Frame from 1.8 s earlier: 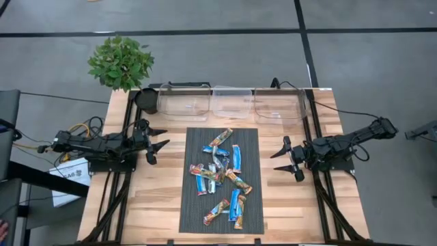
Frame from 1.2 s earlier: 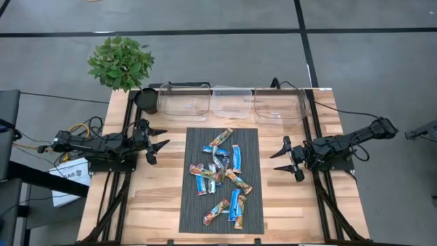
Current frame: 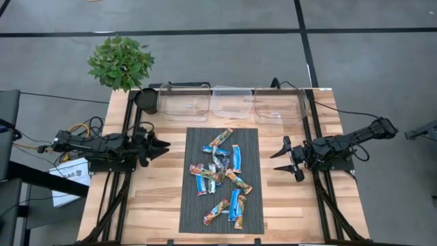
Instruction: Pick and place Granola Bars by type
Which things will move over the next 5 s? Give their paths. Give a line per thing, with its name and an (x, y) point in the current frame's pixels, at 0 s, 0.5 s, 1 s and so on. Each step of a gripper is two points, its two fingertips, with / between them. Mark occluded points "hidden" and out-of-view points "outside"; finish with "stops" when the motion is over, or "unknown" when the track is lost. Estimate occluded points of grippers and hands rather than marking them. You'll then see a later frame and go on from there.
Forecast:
brown and green granola bar: (206, 174) (206, 174) (206, 174) (206, 174) (206, 174) (206, 174) (206, 174) (206, 174) (206, 174) (208, 172) (215, 165)
robot's left gripper: (171, 144)/(169, 150) (172, 145)/(170, 148) (177, 143)/(179, 146) (200, 144)/(202, 152) (208, 158)/(207, 168) (203, 162)/(200, 171) (204, 163)/(201, 172) (205, 168)/(202, 176) (207, 169)/(204, 176) (206, 174)/(206, 174) (216, 169)/(216, 169)

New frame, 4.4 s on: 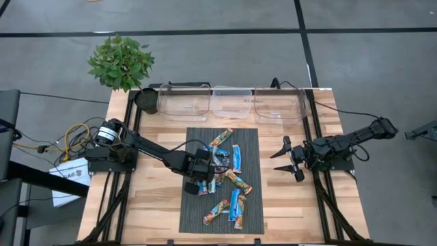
brown and green granola bar: (207, 174) (213, 166) (224, 150) (228, 138) (221, 123) (212, 107) hidden hidden hidden hidden hidden
robot's left gripper: (206, 173)/(205, 175) (213, 172)/(213, 173) (234, 151)/(234, 152) (239, 142)/(240, 143) (232, 125)/(232, 126) (210, 97)/(210, 97) (190, 86)/(191, 86) (192, 91)/(193, 91) (189, 100)/(190, 100) (195, 103)/(195, 103) (200, 104)/(201, 104)

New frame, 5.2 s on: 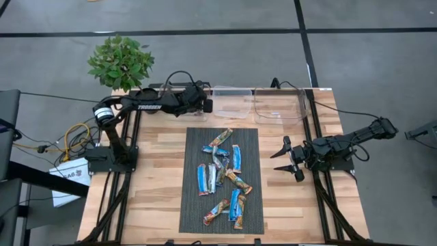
robot's left gripper: (200, 103)/(201, 103) (199, 104)/(203, 104) (199, 103)/(203, 103) (201, 91)/(204, 92) (194, 77)/(198, 78) (205, 92)/(207, 94) (213, 138)/(213, 143) (209, 177)/(210, 182) (200, 169)/(203, 172) (193, 171)/(197, 172) (196, 172)/(200, 174)

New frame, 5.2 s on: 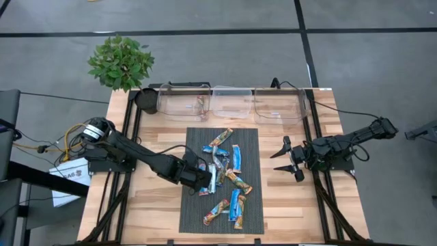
blue granola bar: (202, 180) (202, 180) (203, 180) (206, 180) (207, 180) (207, 180) (211, 173) (217, 162) (223, 150) (216, 118) (205, 101)
robot's left gripper: (198, 173)/(202, 174) (195, 171)/(205, 175) (196, 176)/(206, 177) (201, 180)/(210, 182) (202, 180)/(210, 182) (205, 181)/(207, 182) (210, 173)/(211, 174) (223, 161)/(225, 161) (225, 149)/(226, 150) (217, 117)/(218, 117) (206, 101)/(208, 101)

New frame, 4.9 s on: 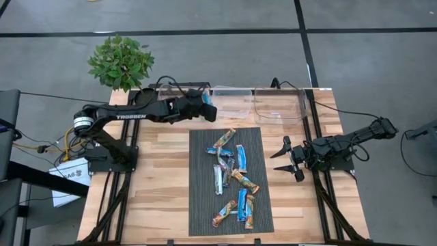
blue granola bar: (207, 103) (198, 96) (195, 96) (195, 100) (195, 103) stops
robot's left gripper: (209, 104)/(210, 105) (197, 92)/(198, 93) (193, 95)/(195, 96) (195, 99)/(197, 100) (194, 100)/(196, 101) (194, 100)/(199, 102) (203, 94)/(207, 96) (223, 114)/(224, 119) (225, 148)/(223, 153) (222, 167)/(224, 171) (214, 165)/(219, 167)

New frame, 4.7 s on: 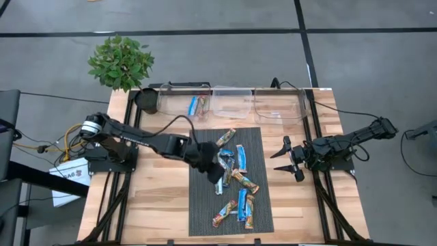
robot's left gripper: (220, 170)/(224, 174) (213, 162)/(218, 162) (217, 161)/(222, 162) (215, 157)/(224, 158) (215, 157)/(224, 158) (219, 160)/(226, 161) (223, 161)/(225, 161) (239, 152)/(240, 152) (249, 137)/(250, 137) (230, 126)/(232, 127) (195, 92)/(196, 93)

